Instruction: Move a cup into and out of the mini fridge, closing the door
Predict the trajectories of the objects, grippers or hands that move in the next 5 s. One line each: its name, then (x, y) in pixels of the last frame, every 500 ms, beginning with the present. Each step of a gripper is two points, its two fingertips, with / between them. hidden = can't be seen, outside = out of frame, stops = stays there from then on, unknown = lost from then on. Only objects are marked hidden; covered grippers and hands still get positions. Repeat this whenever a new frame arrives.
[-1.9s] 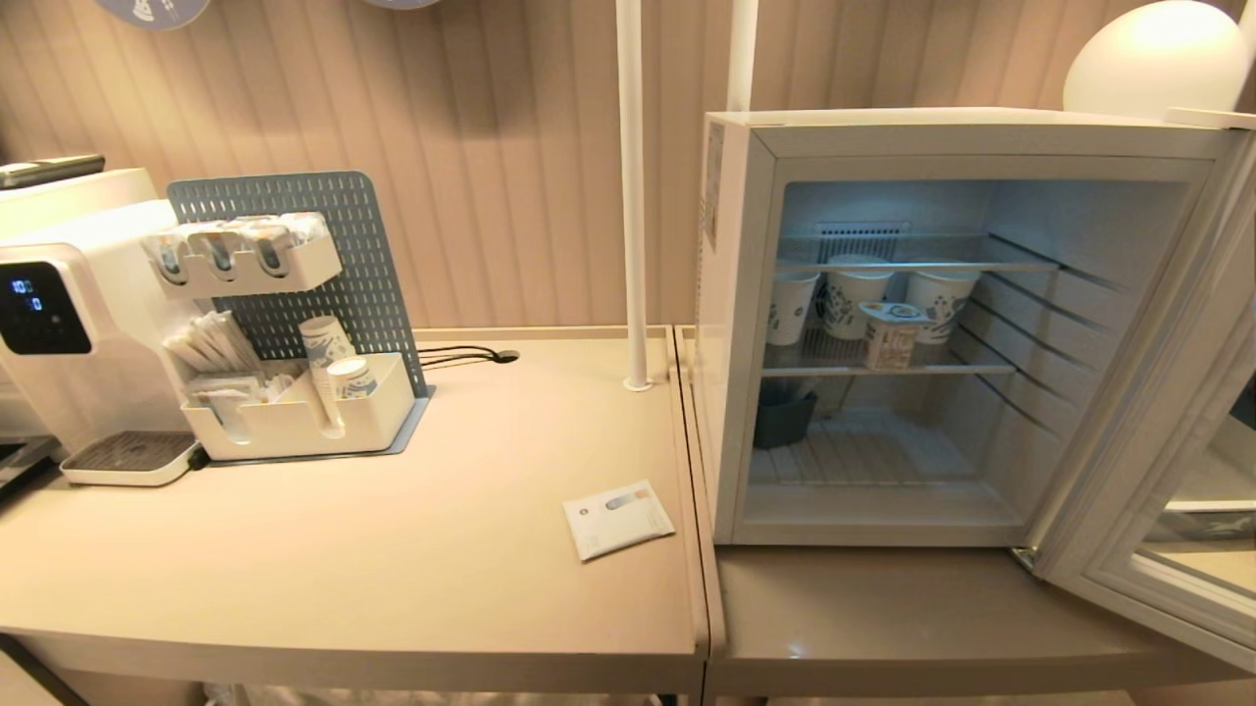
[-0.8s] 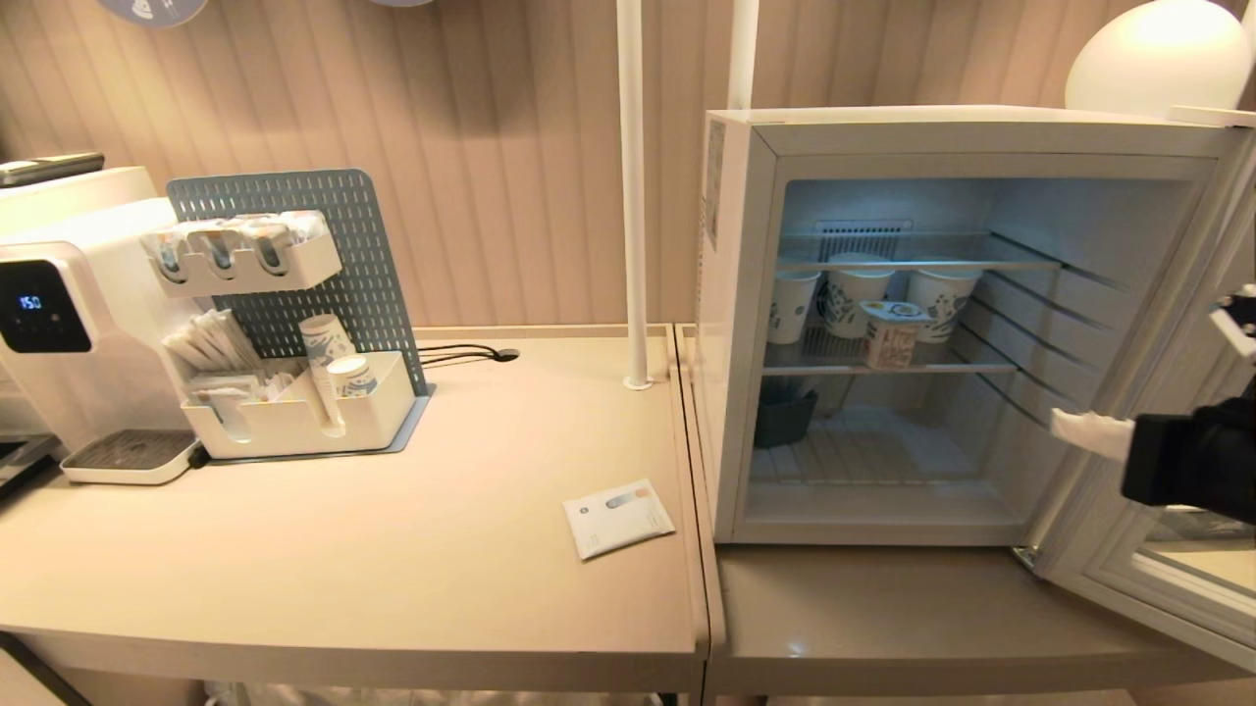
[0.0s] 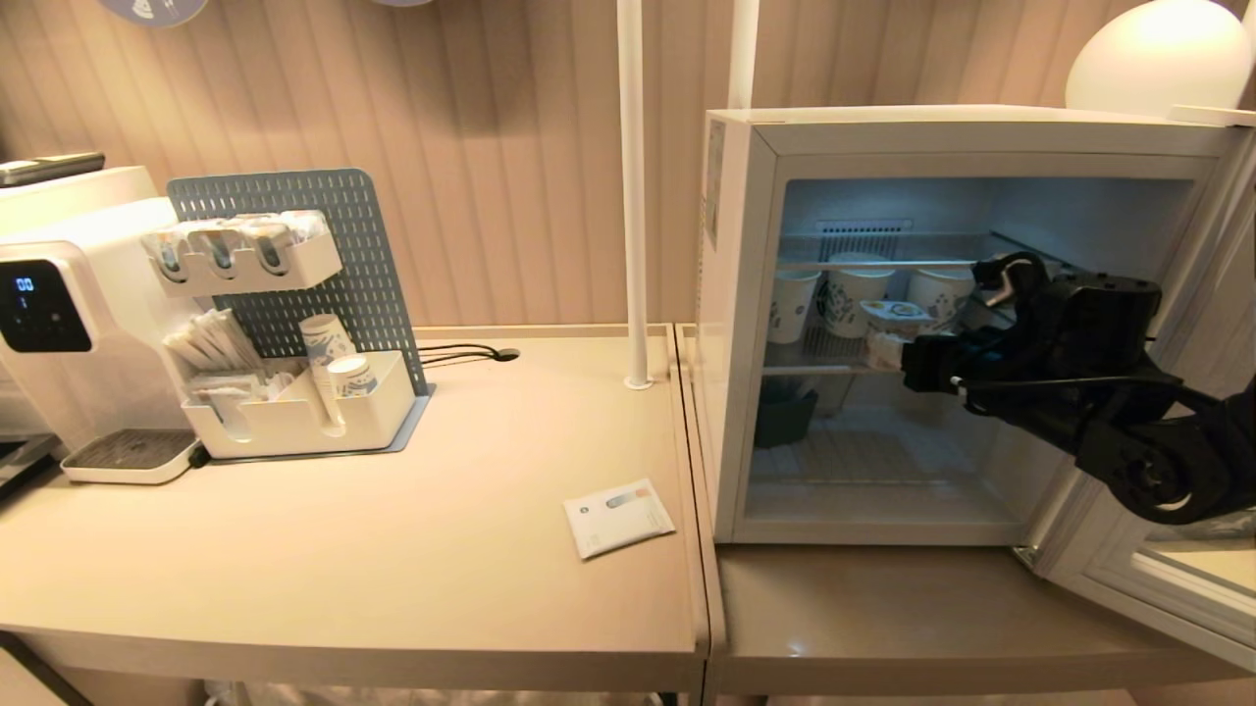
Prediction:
small sealed yogurt cup: (893, 335) (906, 333) (919, 330) (944, 326) (1104, 336) hidden hidden hidden hidden hidden hidden
robot's right gripper: (873, 351)/(941, 351) (863, 346)/(942, 347) (883, 354)/(924, 354) (904, 346)/(938, 346) (1023, 359)/(1068, 359) outside outside outside outside stops

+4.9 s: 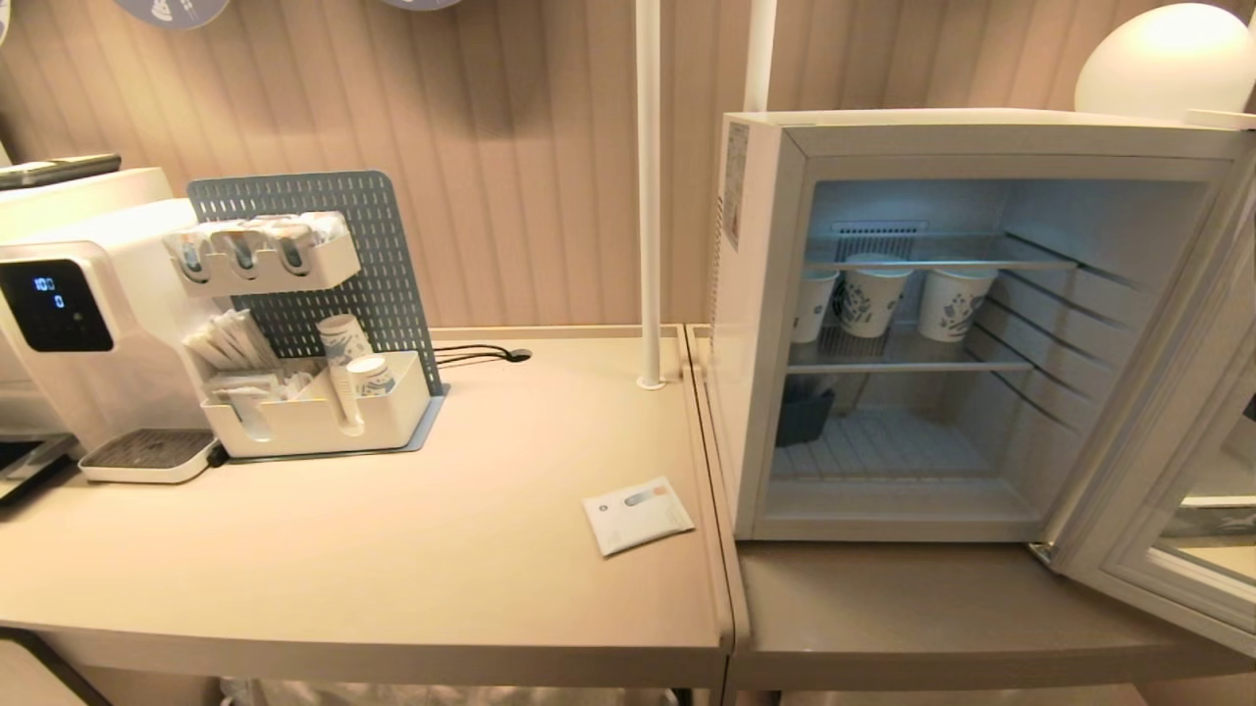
white mini fridge door with glass window: (1225, 418) (1242, 460) hidden hidden hidden hidden hidden hidden hidden hidden hidden
robot's right gripper: outside outside outside outside outside outside outside outside outside (1210, 532)/outside (1088, 439)/(1130, 448)

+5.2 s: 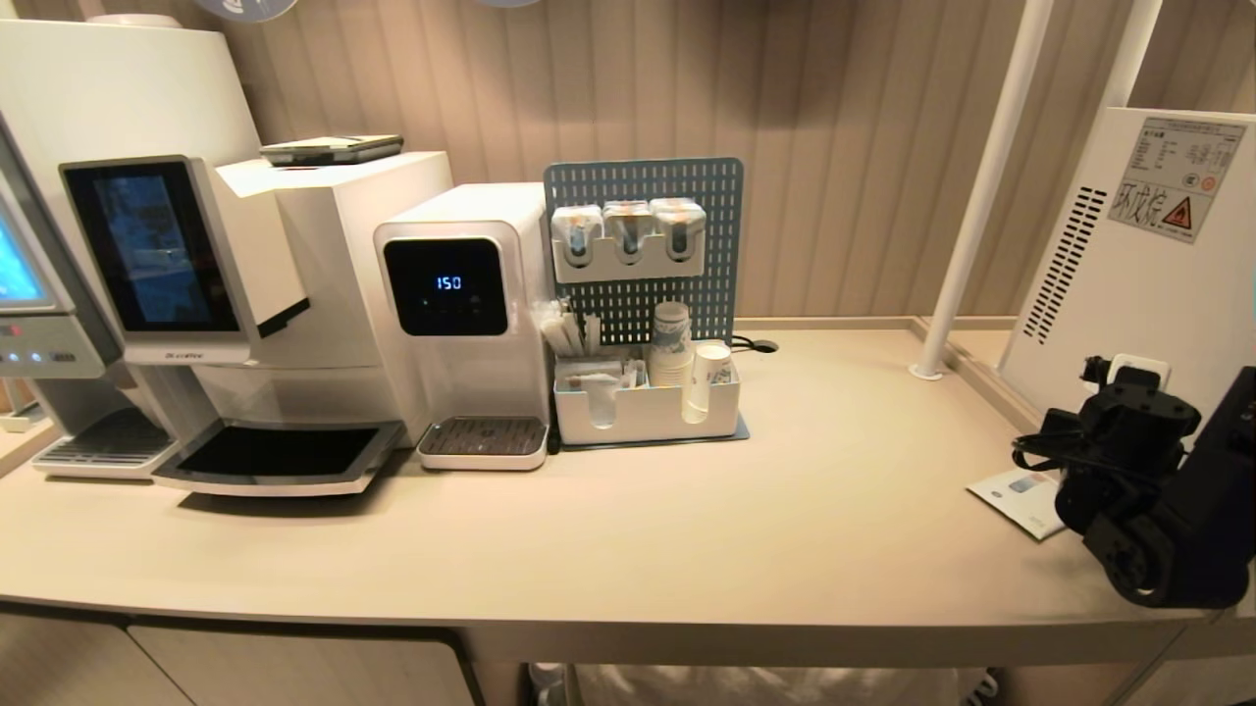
robot's right gripper: (1092, 425)/(1132, 434) (1078, 472)/(1115, 480) (1081, 480)/(1117, 488) (1068, 484)/(1104, 489) (1070, 435)/(1105, 441) (1055, 436)/(1086, 440) (1035, 450)/(1065, 453) (1003, 454)/(1031, 455) (1001, 454)/(1033, 455) (988, 456)/(1051, 459) (988, 468)/(1066, 471)

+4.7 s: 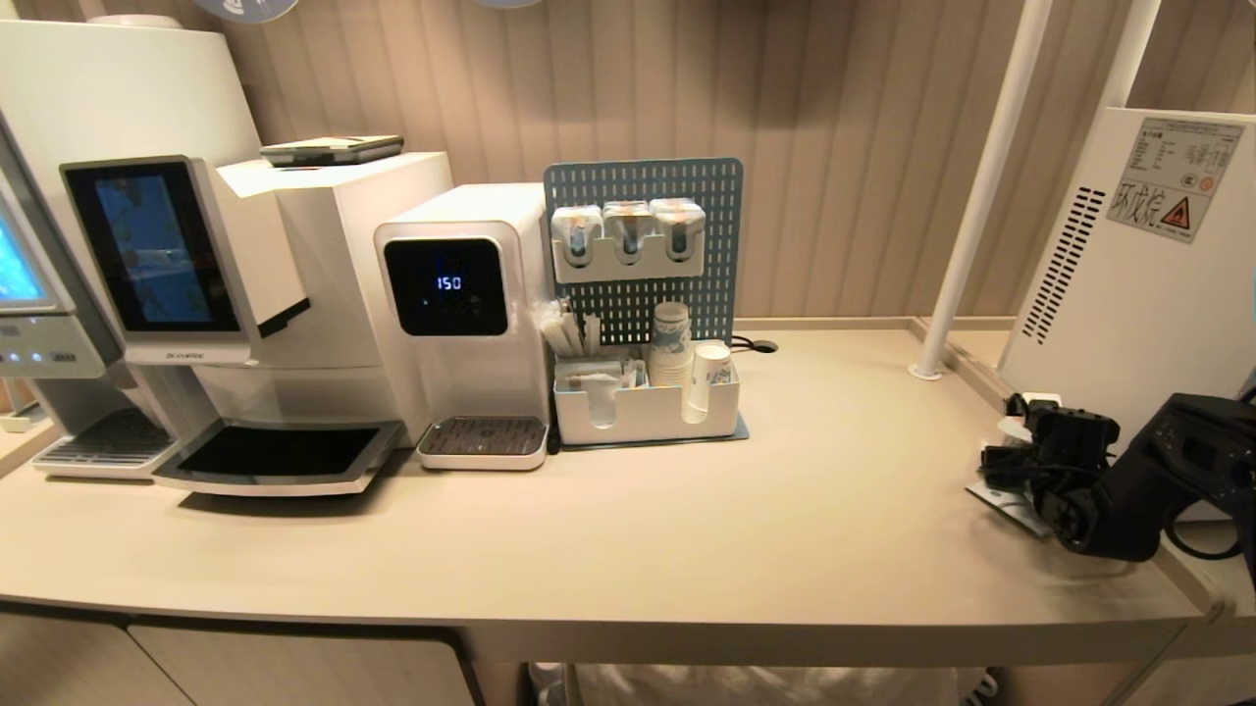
small sealed yogurt cup: (1018, 445) (1018, 445) (1018, 445) (1018, 445) (1018, 445) (1018, 445) (1011, 442) (984, 429) (941, 422) (876, 424) (811, 425)
robot's right gripper: (987, 461)/(1057, 465) (988, 459)/(1071, 462) (1029, 426)/(1090, 429) (1222, 388)/(1226, 388) outside outside outside stops

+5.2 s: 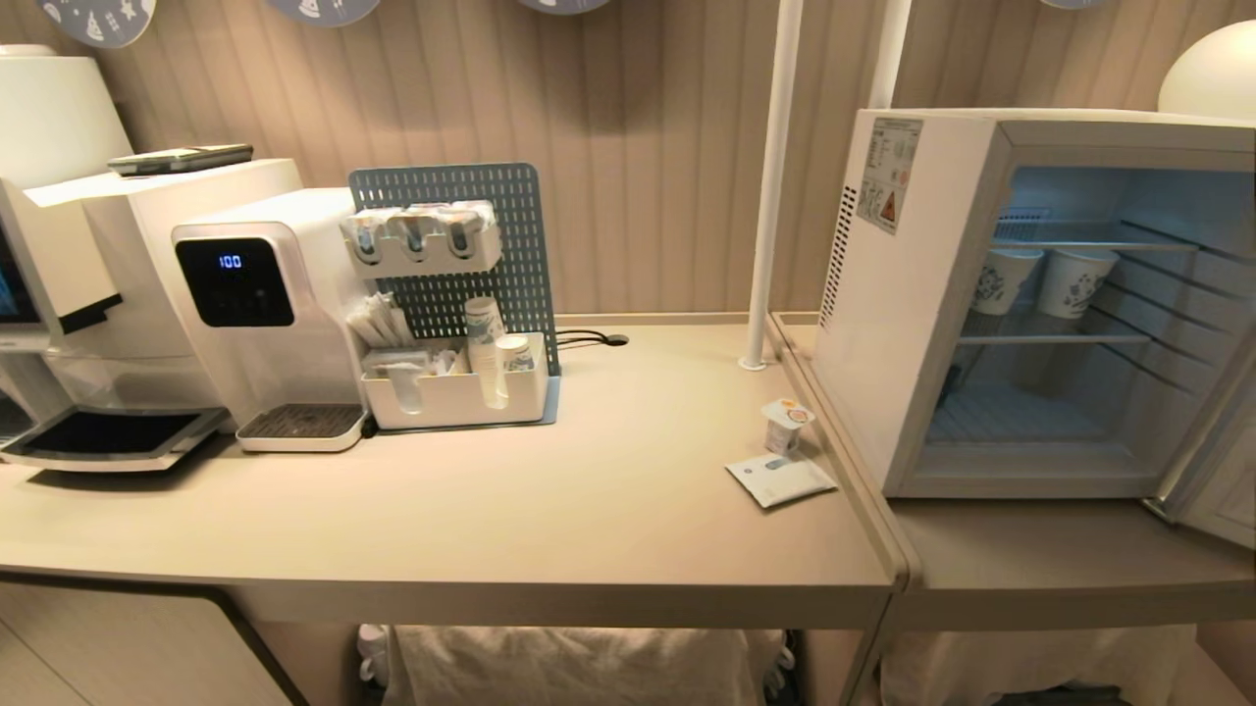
small sealed yogurt cup: (785, 426) (720, 428) (654, 430) (589, 432) (525, 436) (461, 437) (398, 442) (389, 428) stops
white mini fridge door with glass window: (1246, 447) (1224, 428) (1202, 409) (1169, 399) (1114, 406) (1053, 412) (976, 418) (942, 401) (936, 391) stops

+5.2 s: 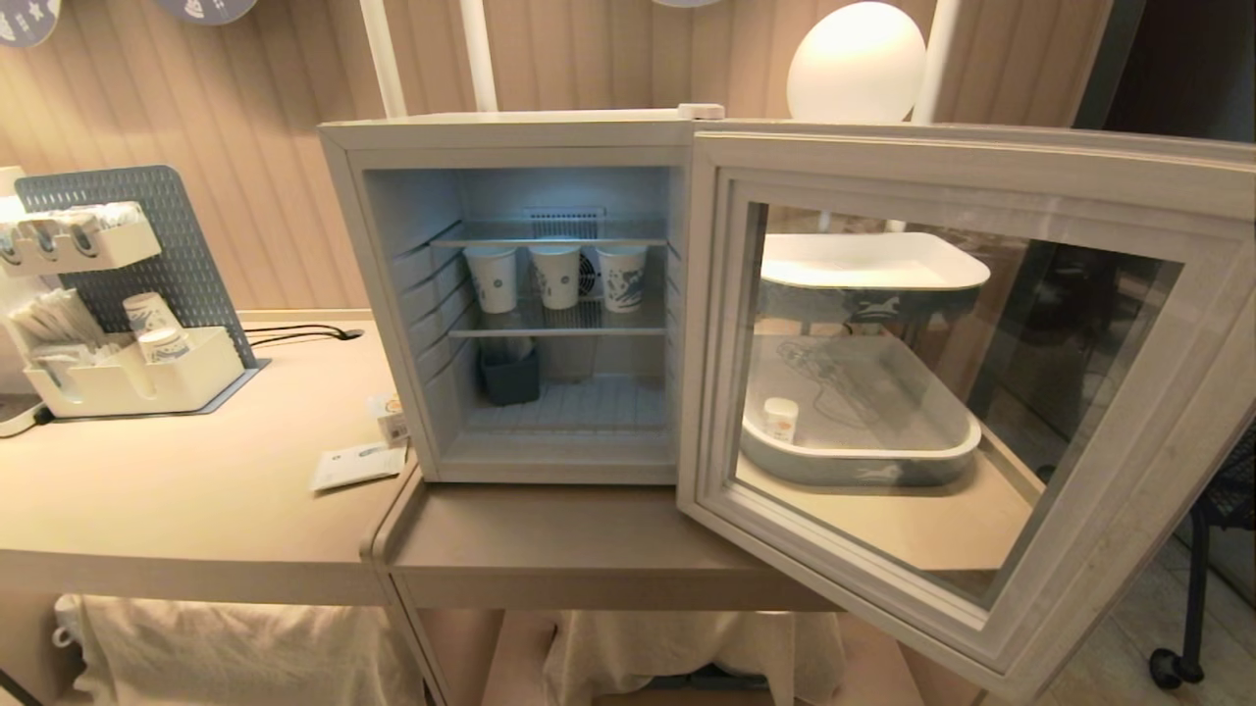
white mini fridge door with glass window: (934, 388) (934, 388) (932, 390) (896, 430) (748, 451) (545, 429) (514, 326) stops
robot's right gripper: outside (1125, 382)/(1124, 384) (1023, 407)/(1023, 410) (960, 442)/(961, 445) (813, 440)/(815, 441) (608, 300)/(612, 301) (483, 354)/(486, 354) (674, 319)/(677, 318) outside outside outside

